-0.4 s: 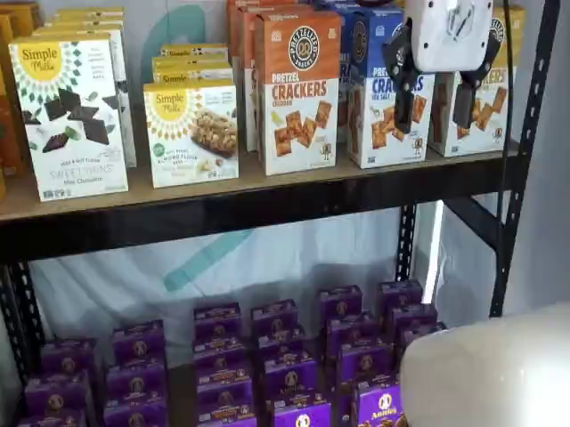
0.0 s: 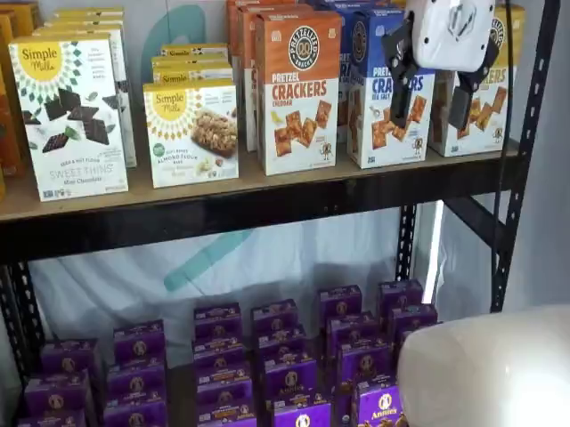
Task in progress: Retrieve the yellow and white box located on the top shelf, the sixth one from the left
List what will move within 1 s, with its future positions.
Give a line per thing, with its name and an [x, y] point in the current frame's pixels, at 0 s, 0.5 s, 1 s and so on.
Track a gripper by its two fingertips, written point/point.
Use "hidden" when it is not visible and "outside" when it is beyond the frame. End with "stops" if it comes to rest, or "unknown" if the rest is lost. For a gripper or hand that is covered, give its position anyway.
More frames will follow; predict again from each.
white gripper with black fingers: [398, 126]/[457, 128] [418, 133]/[473, 124] [438, 126]/[489, 116]

